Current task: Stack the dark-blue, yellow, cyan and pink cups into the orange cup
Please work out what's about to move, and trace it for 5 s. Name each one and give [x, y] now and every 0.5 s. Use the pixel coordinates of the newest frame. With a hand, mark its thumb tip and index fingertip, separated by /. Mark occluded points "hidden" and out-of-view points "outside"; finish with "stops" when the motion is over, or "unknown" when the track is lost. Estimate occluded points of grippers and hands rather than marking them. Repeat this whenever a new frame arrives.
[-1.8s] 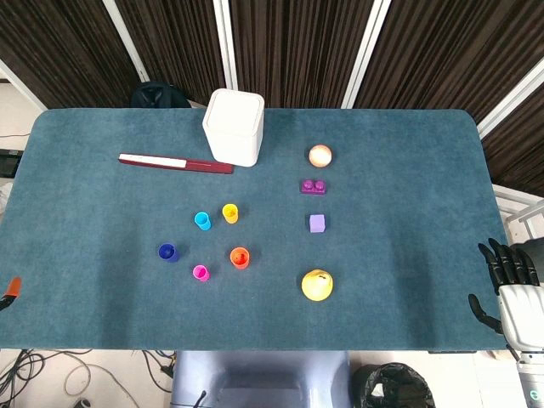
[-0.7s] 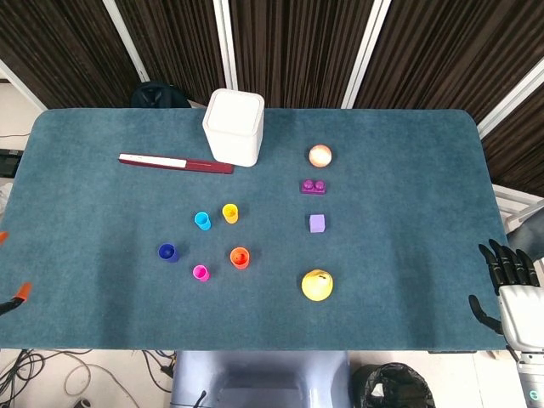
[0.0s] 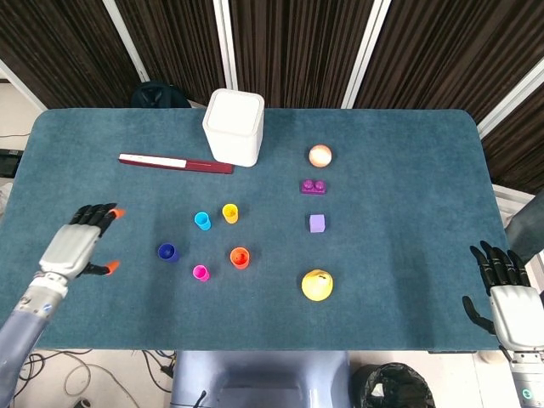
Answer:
dark-blue cup: [168, 252] [168, 252] [168, 252] [168, 252] [168, 252] [168, 252] [185, 249] [218, 247] [232, 250] [238, 252] [240, 255]
left robot hand: [117, 263]/[123, 212] [150, 265]/[161, 219] [163, 267]/[174, 227] [162, 264]/[170, 233] [165, 263]/[172, 237] [167, 262]/[173, 241] [183, 259]/[189, 238] [215, 256]/[224, 235] [230, 260]/[239, 240] [237, 262]/[247, 242] [237, 264]/[248, 244]
right robot hand: [466, 298]/[472, 247] [469, 297]/[475, 246] [471, 296]/[479, 245] [471, 295]/[480, 245] [472, 295]/[481, 244] [472, 294]/[482, 243] [474, 293]/[485, 242] [475, 293]/[487, 242] [478, 292]/[490, 241] [480, 290]/[494, 240] [482, 289]/[497, 239]

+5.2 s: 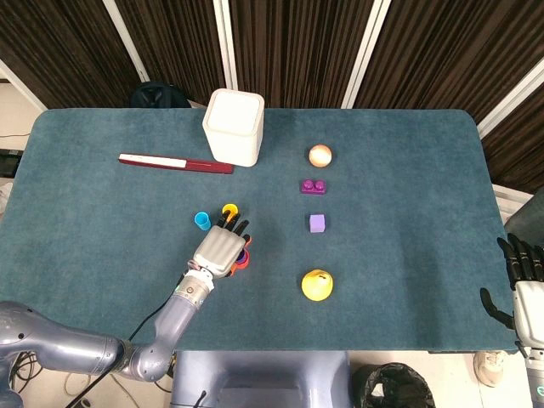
yellow cup: [230, 213] [230, 213] [230, 213] [230, 213] [230, 213] [230, 213] [230, 213] [241, 211] [252, 214] [244, 225] [239, 239]
left robot hand: [235, 265]/[247, 244] [232, 257]/[252, 213] [224, 233]/[239, 194] [221, 222]/[234, 188] [227, 223]/[239, 192] [231, 224]/[241, 197] [230, 223]/[239, 201] [238, 219]/[246, 199] [249, 223]/[257, 203] [241, 234]/[249, 214] [235, 246]/[244, 227]
right robot hand: [483, 289]/[498, 239] [489, 288]/[507, 237] [489, 287]/[504, 239] [491, 287]/[505, 240] [497, 286]/[514, 238] [501, 286]/[519, 237] [503, 285]/[522, 237] stops

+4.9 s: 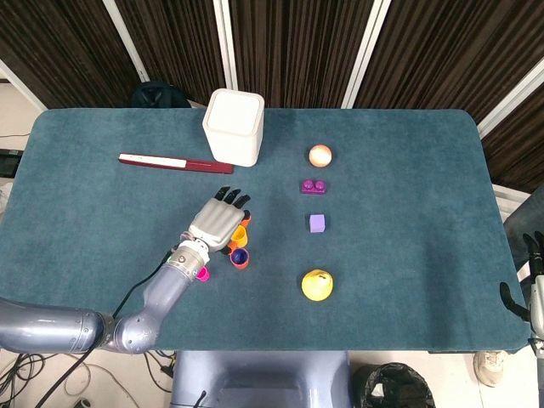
yellow cup: [239, 236] [238, 247] [240, 251] [240, 254] stops
left robot hand: [235, 244]/[244, 224] [234, 254]/[244, 235] [236, 258]/[247, 239] [236, 261]/[249, 238] [226, 254]/[243, 221] [203, 231]/[214, 202] [192, 221]/[201, 195] [194, 229]/[203, 203] [201, 230]/[209, 210] [200, 228]/[208, 210] [204, 228]/[212, 210]

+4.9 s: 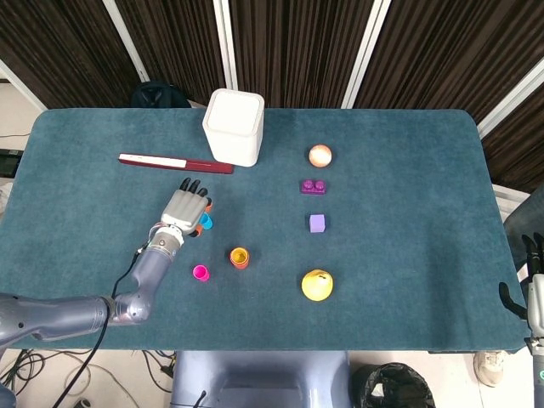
cyan cup: [204, 220] [223, 225] [240, 239] [243, 248] [241, 251] [239, 254] stops
left robot hand: [201, 227]/[208, 209] [218, 232]/[226, 214] [234, 246]/[244, 228] [237, 255]/[249, 238] [236, 259]/[248, 241] [234, 262]/[249, 241] [230, 265]/[251, 235] [209, 272]/[227, 245] [188, 279]/[202, 257] [189, 280]/[204, 260] [193, 280]/[206, 263]
right robot hand: [502, 284]/[523, 236] [502, 284]/[523, 236] [506, 282]/[528, 235] [510, 282]/[534, 235] [511, 282]/[537, 235] stops

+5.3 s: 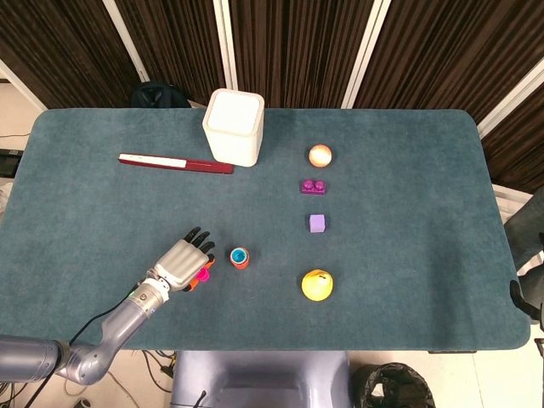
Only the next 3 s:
pink cup: [201, 274] [203, 271] [222, 253] [234, 252] [239, 255] stops
left robot hand: [196, 280]/[208, 265] [200, 278]/[211, 263] [217, 260]/[229, 245] [228, 259]/[241, 243] [234, 263]/[246, 247] [229, 263]/[251, 235] [179, 242]/[198, 201]
right robot hand: [513, 281]/[541, 234] [513, 281]/[541, 234] [513, 281]/[540, 234] [514, 281]/[542, 234] [514, 281]/[542, 234] [515, 281]/[542, 234] [502, 284]/[524, 235]

